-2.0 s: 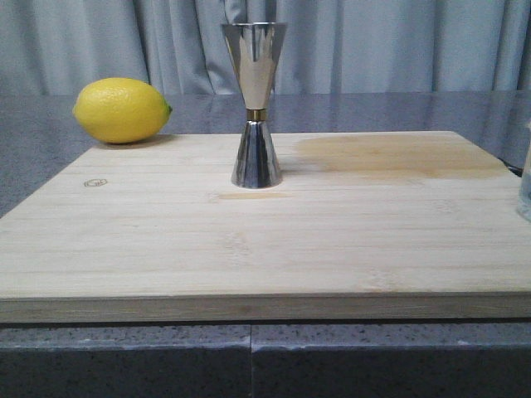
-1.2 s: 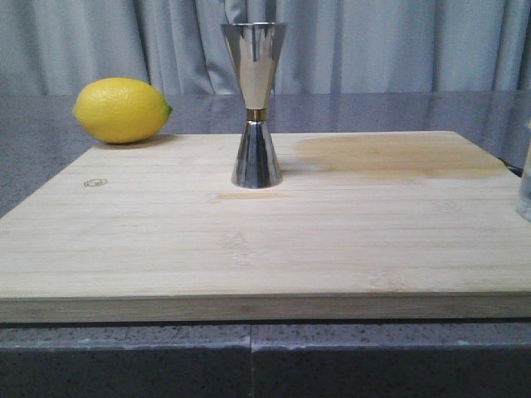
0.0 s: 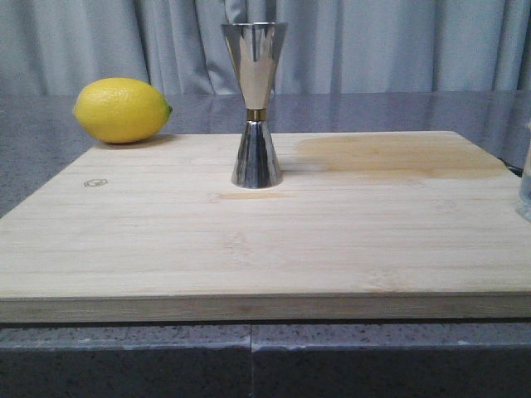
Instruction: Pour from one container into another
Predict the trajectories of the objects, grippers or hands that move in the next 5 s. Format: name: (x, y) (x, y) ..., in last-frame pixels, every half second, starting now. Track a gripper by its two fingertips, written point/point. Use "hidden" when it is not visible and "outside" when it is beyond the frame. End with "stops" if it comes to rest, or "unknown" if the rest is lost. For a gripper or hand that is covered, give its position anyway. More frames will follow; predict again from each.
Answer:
robot's left gripper: outside outside outside outside outside outside (98, 39)/(102, 31) (222, 72)/(230, 75) (250, 74)/(261, 78) (257, 118)/(270, 127) (275, 114)/(289, 123)

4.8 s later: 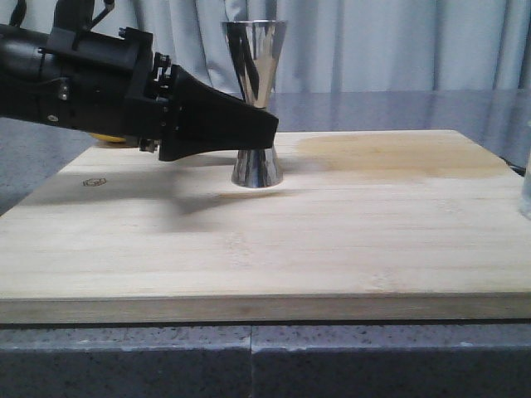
steel double-cone jigger: (256, 105) (256, 105) (256, 105) (257, 105) (262, 103) (262, 87) (261, 69) (261, 57) stops
robot's left gripper: (261, 124)/(274, 133) (281, 123)/(296, 133) (286, 131)/(296, 138) (287, 132)/(295, 137) (294, 124)/(298, 126) (297, 119)/(300, 121) (296, 71)/(300, 72) stops

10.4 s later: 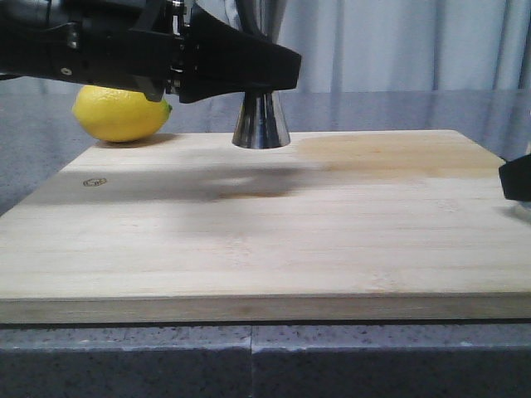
steel double-cone jigger: (261, 58) (261, 58) (261, 58) (261, 58) (265, 60) (278, 62) (290, 65) (293, 67) stops
small clear glass cup: (529, 163) (527, 71) (508, 21) (476, 2) (455, 0) hidden hidden hidden hidden hidden hidden
robot's left gripper: (297, 72)/(300, 73) (297, 72)/(300, 73) (297, 73)/(300, 73) (297, 73)/(300, 73) (300, 74)/(304, 74) (312, 77)/(316, 77) (327, 80)/(331, 81) (330, 84)/(333, 85) stops

